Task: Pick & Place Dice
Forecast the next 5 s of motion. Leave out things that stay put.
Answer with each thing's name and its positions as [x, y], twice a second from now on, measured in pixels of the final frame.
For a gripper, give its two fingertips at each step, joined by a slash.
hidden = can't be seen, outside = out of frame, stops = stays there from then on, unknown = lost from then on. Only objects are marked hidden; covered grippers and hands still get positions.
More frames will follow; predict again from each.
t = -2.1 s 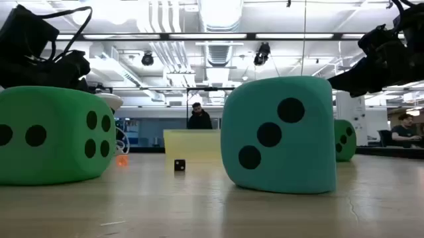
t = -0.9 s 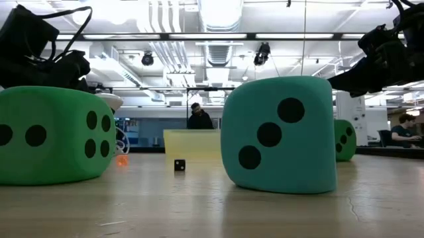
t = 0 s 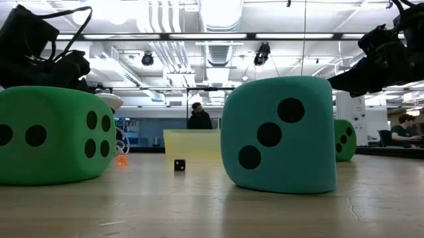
robot's left gripper: [113, 120]/[114, 115] [114, 117]/[116, 112] [114, 116]/[116, 112] [117, 110]/[119, 106] [118, 108]/[120, 104] [118, 108]/[120, 104] [117, 109]/[120, 105] [117, 109]/[119, 105] [115, 114]/[117, 111] stops
robot's right gripper: [322, 85]/[322, 85] [322, 86]/[322, 86] [321, 61]/[321, 61] [320, 57]/[320, 57] [317, 65]/[317, 65] [320, 54]/[320, 54] [322, 65]/[319, 68] [323, 55]/[319, 63] [332, 96]/[326, 99] [347, 107]/[333, 110] [344, 117]/[328, 111]

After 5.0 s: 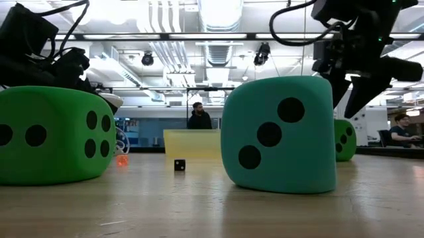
green foam die: [335, 140] [329, 140] [323, 140] [320, 140] [323, 138] [327, 131] [307, 103] [281, 91] [255, 93] hidden hidden
robot's left gripper: [115, 114]/[117, 111] [115, 115]/[117, 111] [115, 115]/[116, 111] [115, 115]/[116, 111] [115, 115]/[116, 111] [115, 115]/[117, 111] [115, 114]/[117, 110] [116, 113]/[117, 109] [117, 111]/[119, 105] [127, 71]/[127, 61] [124, 78]/[122, 69]
robot's right gripper: [344, 117]/[328, 111] [339, 132]/[322, 122] [326, 150]/[316, 136] [320, 143]/[317, 139] [319, 134]/[317, 132] [321, 114]/[321, 114] [307, 87]/[307, 87] [286, 66]/[286, 66] [256, 81]/[256, 81] [242, 96]/[242, 96] [233, 107]/[233, 107]

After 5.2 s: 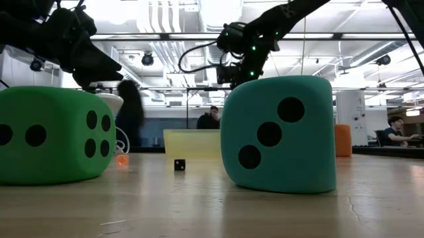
robot's left gripper: [123, 79]/[121, 70] [122, 81]/[120, 73] [122, 82]/[120, 73] [122, 82]/[120, 74] [122, 82]/[120, 74] [121, 84]/[121, 78] [113, 100]/[116, 96] [113, 100]/[116, 96] [112, 103]/[116, 95] [65, 132]/[67, 116] [31, 104]/[8, 90]
robot's right gripper: [233, 113]/[233, 113] [234, 126]/[234, 126] [233, 126]/[233, 126] [236, 130]/[235, 128] [232, 122]/[232, 116] [226, 99]/[227, 96] [226, 98]/[228, 95] [227, 98]/[228, 95] [227, 98]/[228, 95] [230, 101]/[231, 98] [235, 97]/[235, 95]

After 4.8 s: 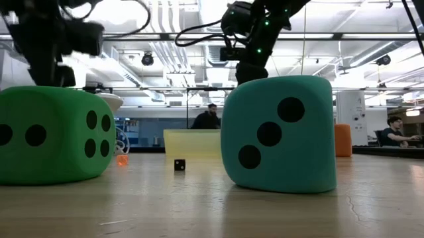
robot's left gripper: [54, 101]/[47, 84] outside outside outside outside outside outside outside outside [121, 64]/[122, 63] [165, 84]/[166, 83]
robot's right gripper: [236, 105]/[236, 102] [247, 68]/[249, 71] [284, 39]/[282, 50] [288, 45]/[286, 57] [287, 45]/[285, 56] [287, 45]/[285, 56] [288, 45]/[285, 57] [288, 45]/[286, 57] [288, 46]/[286, 57] [285, 42]/[282, 53] [286, 51]/[283, 61]

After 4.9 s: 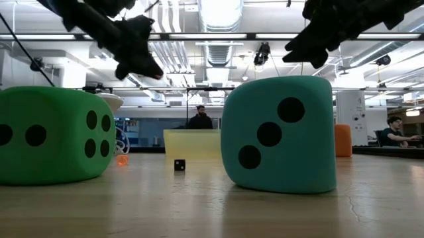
small red die: [158, 77] [181, 99] [189, 114] hidden hidden hidden hidden hidden [180, 122] hidden hidden
robot's left gripper: [161, 78]/[162, 77] [189, 97]/[190, 96] [184, 122]/[185, 122] [177, 127]/[178, 127] [176, 130]/[177, 130] [178, 130]/[181, 130] [176, 131]/[181, 129] [172, 131]/[176, 130] [179, 123]/[184, 121] [184, 122]/[184, 122] [183, 119]/[183, 121]

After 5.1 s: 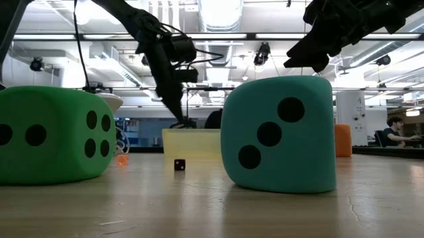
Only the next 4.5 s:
robot's left gripper: [181, 121]/[181, 122] [186, 117]/[183, 121] [184, 118]/[180, 121] [198, 112]/[195, 114] [203, 109]/[201, 111] [201, 110]/[200, 112] [204, 108]/[203, 110] [202, 109]/[202, 111] [197, 110]/[197, 111] [178, 93]/[176, 90]
robot's right gripper: [287, 56]/[284, 66] [286, 54]/[283, 64] [277, 49]/[276, 58] [242, 76]/[247, 82] [208, 95]/[216, 99] [201, 97]/[209, 100] [204, 99]/[211, 102] [201, 110]/[209, 112] [210, 98]/[217, 100] [243, 71]/[248, 75]

